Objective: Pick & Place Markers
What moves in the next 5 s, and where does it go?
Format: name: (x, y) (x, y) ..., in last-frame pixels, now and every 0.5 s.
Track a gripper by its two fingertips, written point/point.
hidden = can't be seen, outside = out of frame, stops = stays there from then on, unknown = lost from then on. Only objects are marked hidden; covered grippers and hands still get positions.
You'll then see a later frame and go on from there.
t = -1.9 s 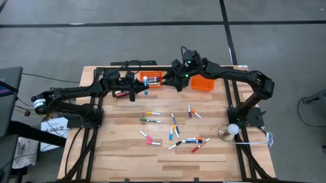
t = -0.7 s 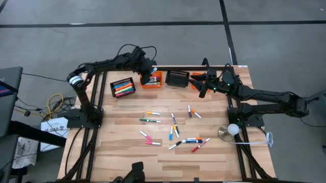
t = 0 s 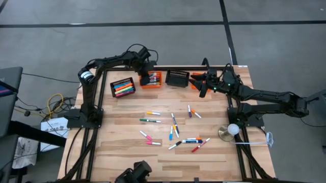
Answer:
robot's left gripper: (150, 79)/(150, 80) (148, 80)/(148, 82) (150, 78)/(150, 83) (146, 75)/(146, 82) (136, 90)/(135, 95) (136, 102)/(135, 106) stops
robot's right gripper: (189, 79)/(190, 76) (189, 79)/(190, 76) (189, 79)/(190, 76) (188, 84)/(189, 80) (187, 97)/(186, 93) (188, 117)/(186, 112) (195, 135)/(194, 131) (196, 143)/(195, 139) (193, 143)/(190, 137) (190, 145)/(187, 140) (187, 145)/(185, 140)

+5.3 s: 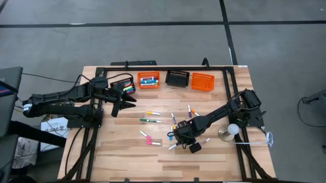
thick dark blue marker: hidden hidden hidden hidden (201, 137) (181, 125) (163, 103) (151, 96) (140, 93) stops
robot's left gripper: (136, 101)/(136, 106) (136, 101)/(136, 106) (137, 101)/(136, 106) (137, 101)/(136, 105) (137, 101)/(136, 106) (137, 101)/(136, 105) (138, 98)/(137, 103) (139, 93)/(138, 98) (143, 94)/(142, 99) (146, 92)/(145, 97) (147, 93)/(146, 96)
robot's right gripper: (186, 142)/(184, 140) (186, 141)/(185, 140) (187, 140)/(186, 138) (188, 135)/(186, 133) (204, 141)/(201, 140) (181, 128)/(180, 126) (161, 98)/(160, 96) (141, 92)/(141, 90) (137, 89)/(136, 87) stops

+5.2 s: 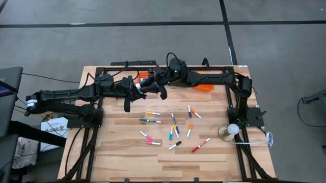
thick dark blue marker: (141, 91) (139, 85) (140, 83) (147, 79) (148, 71) (149, 73) (150, 75) stops
robot's left gripper: (146, 92)/(146, 94) (143, 87)/(144, 89) (143, 85)/(143, 87) (149, 82)/(150, 84) (151, 72)/(151, 74) (150, 75)/(150, 77) (150, 78)/(150, 79) (148, 78)/(149, 79) (147, 78)/(148, 80) (147, 73)/(148, 78) (145, 70)/(146, 76)
robot's right gripper: (141, 92)/(139, 88) (152, 89)/(150, 86) (168, 86)/(167, 82) (181, 87)/(181, 83) (189, 89)/(190, 85) (193, 88)/(194, 85) (197, 88)/(198, 85) stops

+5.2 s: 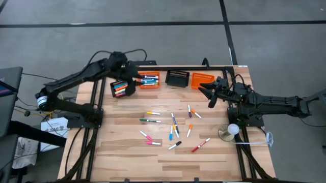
robot's left gripper: (144, 78)/(144, 83) (144, 96)/(144, 100) (144, 104)/(144, 108) (144, 113)/(144, 116) (151, 116)/(150, 120) (155, 117)/(154, 120) (154, 119)/(154, 122) (153, 117)/(154, 121) (153, 119)/(153, 123) stops

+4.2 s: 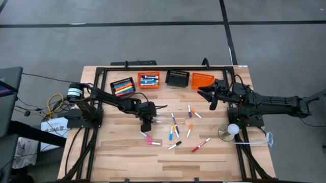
thin green marker: (150, 120) (150, 120) (150, 120) (151, 119) (155, 116) (162, 103) (168, 92) (174, 87) (175, 85) stops
robot's left gripper: (153, 120)/(153, 123) (153, 120)/(153, 124) (153, 121)/(153, 122) (154, 121)/(154, 121) (156, 119)/(156, 120) (166, 102)/(166, 104) (169, 91)/(169, 92) (176, 86)/(176, 88) (177, 84)/(177, 85) stops
robot's right gripper: (197, 91)/(198, 88) (197, 91)/(198, 88) (197, 91)/(198, 88) (197, 91)/(198, 88) (197, 91)/(198, 88) (198, 91)/(198, 88) (197, 90)/(197, 87) (189, 87)/(190, 81) (179, 82)/(181, 76) stops

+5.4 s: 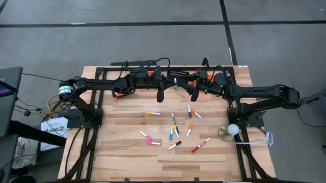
thin green marker: (176, 84) (176, 85) (176, 85) (175, 86) (176, 85) (178, 82) (187, 79) (196, 76) (189, 75) (182, 75) (178, 74)
robot's left gripper: (176, 83)/(176, 84) (176, 83)/(176, 84) (176, 84)/(176, 86) (176, 84)/(176, 85) (176, 84)/(176, 86) (175, 81)/(175, 86) (166, 76)/(168, 82) (162, 85)/(164, 90) (161, 87)/(163, 92) (159, 86)/(161, 90) (151, 80)/(152, 84)
robot's right gripper: (179, 83)/(181, 76) (173, 84)/(175, 78) (174, 82)/(175, 76) (174, 80)/(174, 79) (174, 80)/(174, 80) (177, 74)/(178, 74) (189, 71)/(189, 70) (194, 72)/(194, 71) (192, 65)/(192, 64) (177, 64)/(177, 63) (172, 68)/(172, 68)

